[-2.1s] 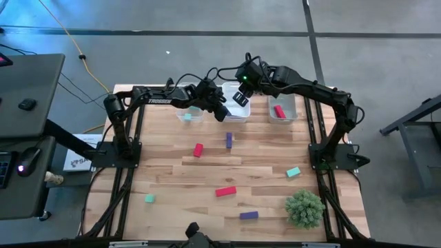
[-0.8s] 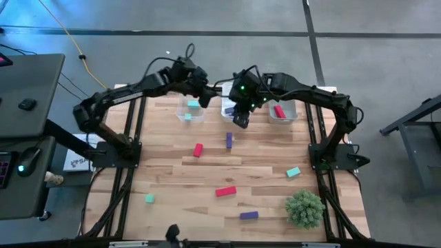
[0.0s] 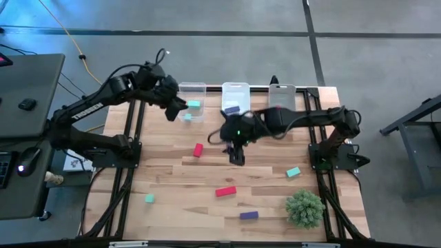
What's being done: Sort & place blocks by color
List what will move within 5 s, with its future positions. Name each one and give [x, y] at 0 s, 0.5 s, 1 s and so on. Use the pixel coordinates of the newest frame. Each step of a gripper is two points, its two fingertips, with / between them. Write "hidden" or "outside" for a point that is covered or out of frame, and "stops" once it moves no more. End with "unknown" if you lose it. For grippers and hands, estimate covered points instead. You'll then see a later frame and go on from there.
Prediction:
long red block: [225, 192] [225, 192] [225, 192] [225, 192] [225, 192] [225, 191] [224, 189] [222, 173] hidden [236, 130] hidden
robot's left gripper: [186, 105]/[188, 108] [185, 119]/[186, 122] [184, 123]/[185, 126] [184, 123]/[185, 126] [184, 122]/[185, 125] [184, 122]/[185, 125] [184, 121]/[185, 125] [184, 121]/[185, 124] [184, 121]/[185, 124] [184, 121]/[185, 124] [183, 118]/[185, 121]
robot's right gripper: [224, 152]/[224, 141] [226, 176]/[225, 165] [228, 188]/[227, 177] [227, 193]/[226, 183] [229, 194]/[228, 185] [231, 195]/[231, 186] [231, 194]/[231, 189] [226, 178]/[226, 174] [234, 151]/[234, 146] [251, 125]/[252, 120] [272, 105]/[275, 101]

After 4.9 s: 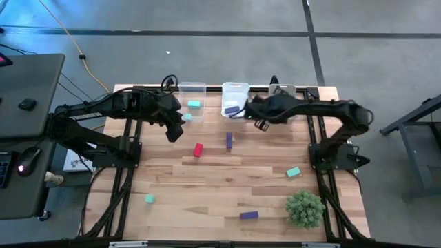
robot's left gripper: [183, 119]/[185, 122] [184, 106]/[187, 109] [185, 95]/[188, 97] [189, 98]/[192, 100] [197, 97]/[199, 99] [197, 98]/[200, 101] [189, 109]/[194, 113] [177, 126]/[181, 132] [163, 142]/[167, 147] [152, 158]/[158, 161] [145, 173]/[151, 175]
robot's right gripper: [268, 107]/[270, 103] [281, 98]/[285, 95] [283, 101]/[287, 99] [281, 108]/[285, 106] [279, 110]/[283, 109] [277, 109]/[284, 107] [281, 105]/[287, 102] [279, 97]/[286, 95] [275, 96]/[281, 93] [268, 101]/[275, 98] [264, 107]/[270, 104]

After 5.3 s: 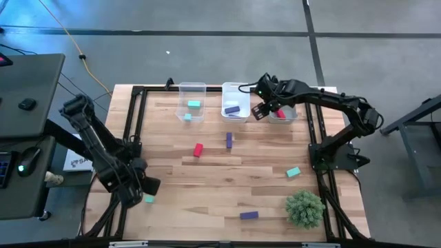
teal cube: [150, 198] hidden hidden hidden hidden [169, 152] [172, 131] [175, 105] hidden hidden hidden
robot's left gripper: [144, 183]/[150, 185] [147, 194]/[153, 196] [148, 197]/[154, 199] [149, 197]/[152, 198] [159, 194]/[159, 194] [171, 161]/[171, 161] [173, 129]/[173, 129] [178, 107]/[178, 107] [182, 96]/[182, 96] [189, 102]/[189, 102] [193, 106]/[193, 106]
robot's right gripper: [262, 110]/[268, 107] [260, 114]/[266, 110] [260, 115]/[266, 111] [260, 115]/[266, 111] [260, 115]/[266, 111] [257, 113]/[263, 109] [253, 110]/[259, 106] [248, 105]/[254, 101] [244, 103]/[250, 100] stops

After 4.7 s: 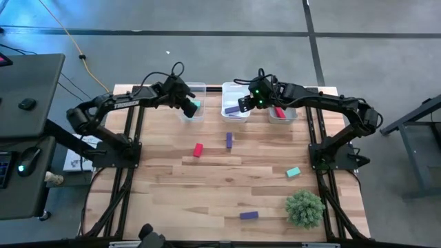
robot's left gripper: [192, 104]/[192, 104] [193, 106]/[193, 106] [191, 106]/[193, 107] [191, 105]/[193, 108] [193, 102]/[195, 104] [187, 96]/[190, 99] [183, 99]/[185, 101] stops
robot's right gripper: [244, 102]/[250, 100] [243, 103]/[250, 102] [239, 112]/[245, 111] [236, 121]/[242, 121] [234, 121]/[241, 119] [233, 120]/[241, 118] [225, 132]/[233, 130] [227, 139]/[235, 138] [225, 141]/[233, 139] [225, 139]/[233, 138] [224, 143]/[232, 141]

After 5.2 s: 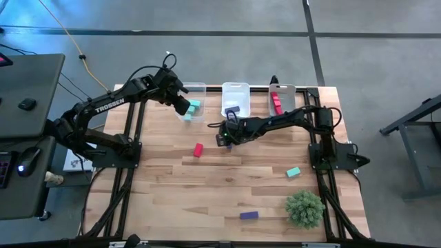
purple block: [229, 140] [231, 140] [232, 140] [232, 140] hidden hidden hidden hidden hidden hidden [238, 111]
robot's left gripper: [183, 101]/[186, 103] [183, 100]/[185, 103] [183, 100]/[185, 103] [183, 100]/[186, 103] [183, 100]/[186, 103] [183, 100]/[186, 103] [183, 100]/[186, 102] [185, 102]/[188, 104] [189, 111]/[192, 112] [191, 124]/[194, 125] [189, 129]/[192, 130]
robot's right gripper: [225, 142]/[232, 141] [230, 142]/[235, 141] [233, 143]/[237, 142] [233, 143]/[235, 143] [226, 133]/[229, 131] [232, 105]/[235, 103] [236, 97]/[238, 96] [235, 105]/[237, 103] [235, 108]/[236, 105] stops

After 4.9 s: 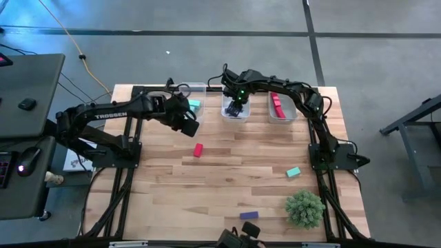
short red block: [198, 150] [198, 150] [198, 150] [198, 150] [198, 150] hidden hidden hidden [203, 130] [202, 122] [201, 120]
robot's left gripper: [189, 129]/[192, 130] [189, 130]/[192, 132] [181, 136]/[187, 138] [188, 145]/[194, 146] [192, 152]/[198, 154] [194, 155]/[200, 157] [195, 152]/[200, 154] [198, 152]/[199, 153] [201, 145]/[201, 145] [199, 128]/[200, 128] [197, 123]/[197, 124]
robot's right gripper: [235, 109]/[238, 105] [235, 110]/[238, 104] [232, 101]/[235, 96] [236, 88]/[240, 82] [240, 91]/[245, 85] [240, 91]/[244, 85] [240, 91]/[244, 86] [239, 92]/[242, 87] [233, 99]/[236, 95] [228, 107]/[231, 104] [214, 119]/[217, 115]

